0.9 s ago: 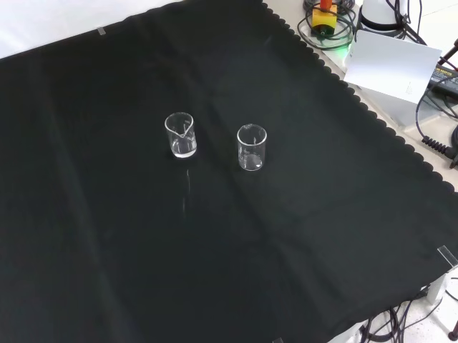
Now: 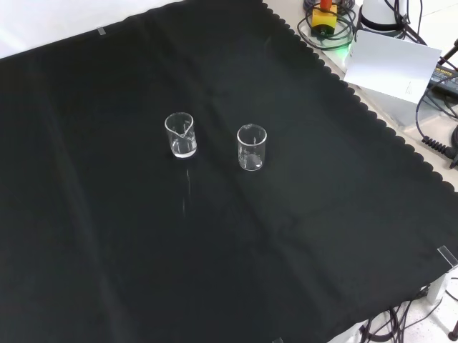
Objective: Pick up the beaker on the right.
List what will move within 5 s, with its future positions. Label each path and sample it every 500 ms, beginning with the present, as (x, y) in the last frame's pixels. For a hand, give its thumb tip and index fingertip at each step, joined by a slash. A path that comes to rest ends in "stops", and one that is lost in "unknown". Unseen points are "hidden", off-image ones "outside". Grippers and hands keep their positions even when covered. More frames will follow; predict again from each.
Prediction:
white five-fingered robot hand: outside outside outside (196, 17)/(156, 13) (189, 45)/(149, 43) (185, 72)/(142, 71) (194, 93)/(141, 91) (200, 102)/(145, 101) (203, 106)/(149, 107) (203, 115)/(152, 119) (204, 121)/(155, 127)

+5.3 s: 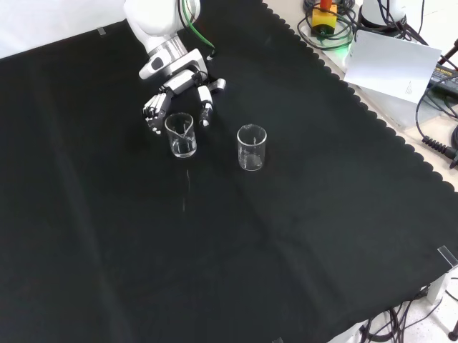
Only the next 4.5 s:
glass beaker with clear liquid: (181, 135) (181, 135) (181, 135) (181, 135) (181, 135) (183, 135) (184, 134) (184, 133) (189, 129) (188, 109)
white five-fingered robot hand: (205, 123)/(156, 129) (204, 126)/(155, 131) (203, 129)/(157, 134) (200, 129)/(157, 136) (202, 130)/(160, 139) (203, 132)/(166, 142) (202, 133)/(167, 142) (203, 131)/(168, 141) (210, 129)/(170, 136) (211, 110)/(168, 114)

